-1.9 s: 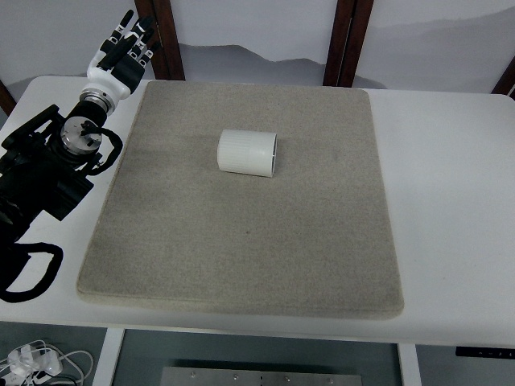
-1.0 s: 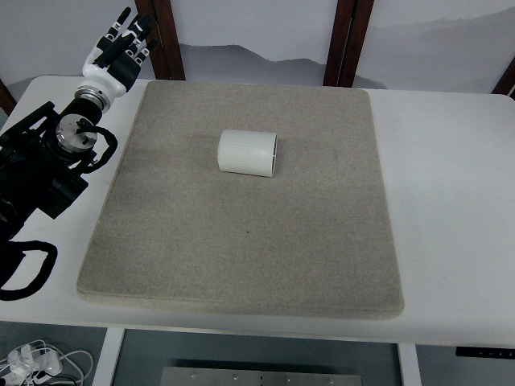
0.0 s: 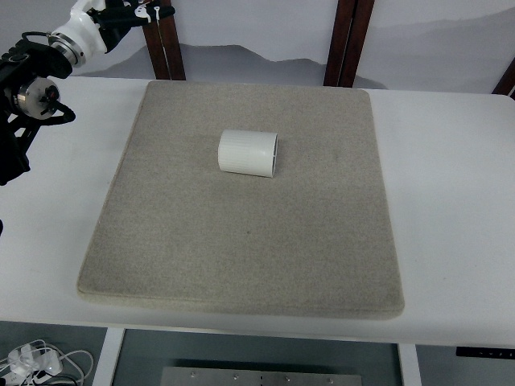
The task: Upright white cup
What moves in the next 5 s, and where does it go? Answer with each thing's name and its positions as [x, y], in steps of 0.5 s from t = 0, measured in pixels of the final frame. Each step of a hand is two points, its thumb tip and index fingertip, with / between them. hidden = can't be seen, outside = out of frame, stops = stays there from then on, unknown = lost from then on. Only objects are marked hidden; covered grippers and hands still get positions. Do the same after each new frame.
white cup: [247, 153] [247, 153] [247, 153] [247, 153] [247, 153] [247, 153] [247, 155] [249, 140] [248, 103] [233, 71] [215, 69]
black and white robot hand: [172, 10]/[149, 0] [200, 82]/[213, 14] [211, 132]/[246, 70] [221, 166]/[266, 117] [237, 166]/[277, 120] [241, 175]/[279, 131] [242, 176]/[276, 138] [244, 162]/[273, 123] [245, 127]/[264, 76] [231, 96]/[236, 37] [217, 90]/[208, 35]

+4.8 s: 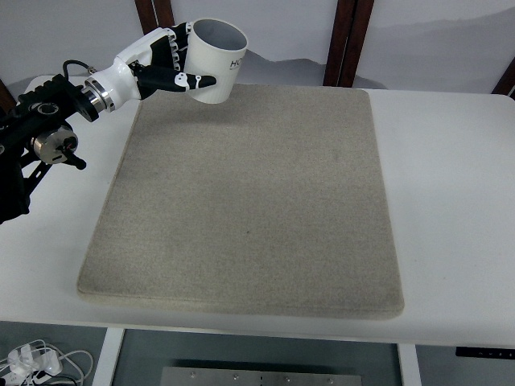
white cup: [216, 60] [215, 83] [208, 108] [213, 122] [214, 137] [208, 153] stops
black and white robot hand: [216, 81]/[211, 25] [219, 103]/[203, 50] [212, 127]/[196, 77] [216, 141]/[205, 90] [220, 149]/[212, 95] [222, 150]/[216, 91] [218, 117]/[213, 52] [191, 42]/[177, 0] outside outside [50, 0]/[42, 0]

